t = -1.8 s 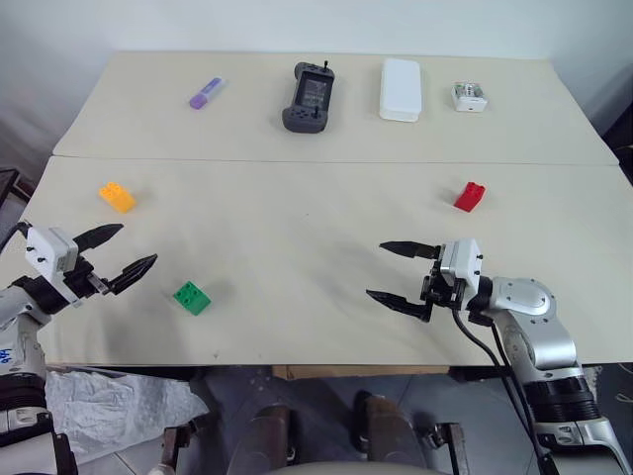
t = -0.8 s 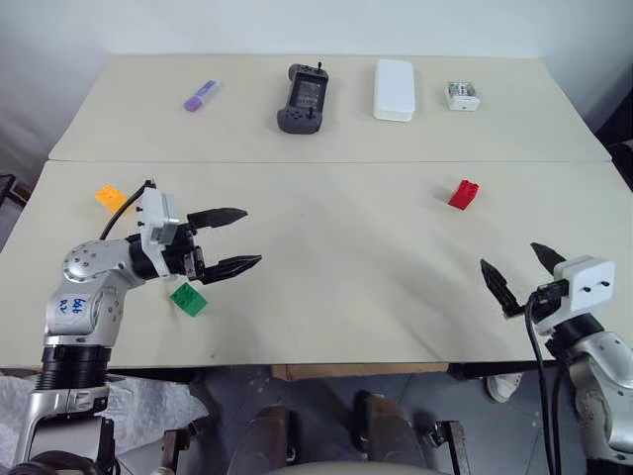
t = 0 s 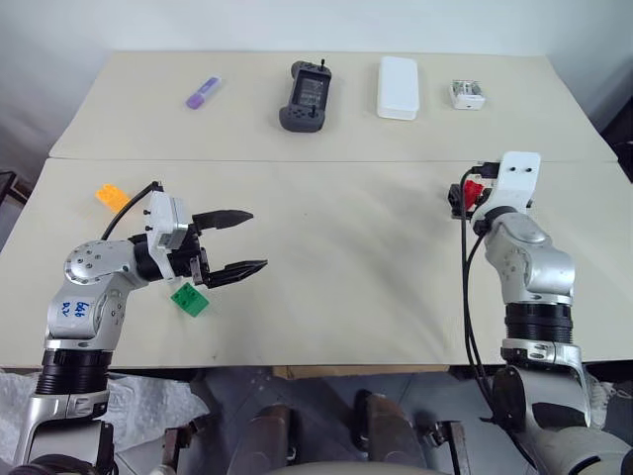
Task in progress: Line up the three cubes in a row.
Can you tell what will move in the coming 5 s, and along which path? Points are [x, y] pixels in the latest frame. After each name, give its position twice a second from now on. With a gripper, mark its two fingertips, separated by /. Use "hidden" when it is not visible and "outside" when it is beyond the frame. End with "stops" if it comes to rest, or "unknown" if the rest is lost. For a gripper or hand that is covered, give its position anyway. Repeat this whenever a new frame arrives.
red toy brick: [470, 195] [434, 193] [385, 220] [367, 241] [368, 243] [374, 245] [375, 245] [374, 245] [383, 246] [379, 245] [373, 244]
green toy brick: [190, 299] [186, 302] [185, 303] [185, 303] [182, 304] [189, 300] [190, 300] [188, 301] [246, 245] [302, 239] [306, 242]
orange toy brick: [114, 199] [108, 201] [106, 202] [107, 202] [102, 204] [113, 199] [114, 198] [112, 199] [125, 193] [118, 196] [111, 199]
left gripper: [253, 215]/[268, 262] [249, 212]/[265, 259] [245, 212]/[262, 257] [239, 214]/[259, 257] [161, 224]/[193, 255] [75, 299]/[118, 315] [112, 310]/[148, 327] [176, 300]/[204, 322] [236, 240]/[250, 260] [295, 232]/[300, 251] [287, 228]/[291, 258]
right gripper: [490, 192]/[455, 190] [449, 189]/[427, 196] [393, 210]/[386, 226] [369, 223]/[370, 250] [376, 202]/[378, 249] [340, 235]/[348, 295] [337, 248]/[345, 309] [345, 253]/[351, 311] [392, 248]/[383, 299] [438, 245]/[415, 290] [427, 235]/[404, 281]

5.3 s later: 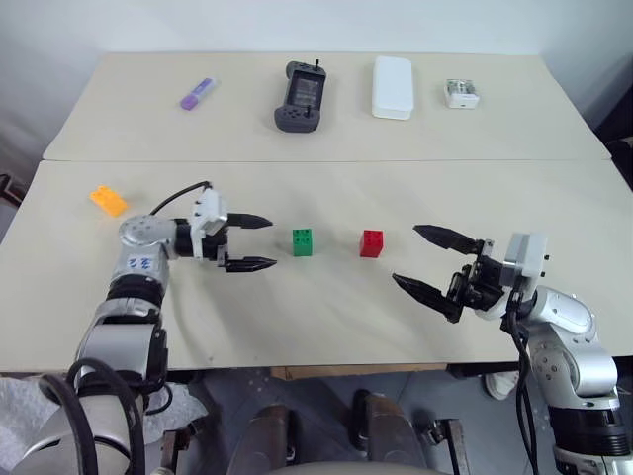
orange toy brick: [108, 201] [108, 201] [110, 199] [113, 198] [115, 196] [134, 203] [217, 238] [244, 241] stops
left gripper: [273, 224]/[277, 262] [205, 213]/[222, 239] [153, 207]/[178, 216] [102, 201]/[133, 193] [105, 198]/[135, 188] [128, 203]/[146, 201] [211, 230]/[226, 248] [244, 229]/[251, 252] [248, 223]/[254, 256] [235, 223]/[242, 257] [215, 219]/[224, 256]
right gripper: [413, 228]/[392, 275] [387, 216]/[369, 264] [368, 214]/[353, 263] [349, 213]/[337, 262] [349, 211]/[335, 260] [354, 215]/[340, 263] [384, 232]/[372, 281] [388, 237]/[375, 288] [388, 243]/[375, 293] [387, 244]/[375, 295] [396, 238]/[384, 290]

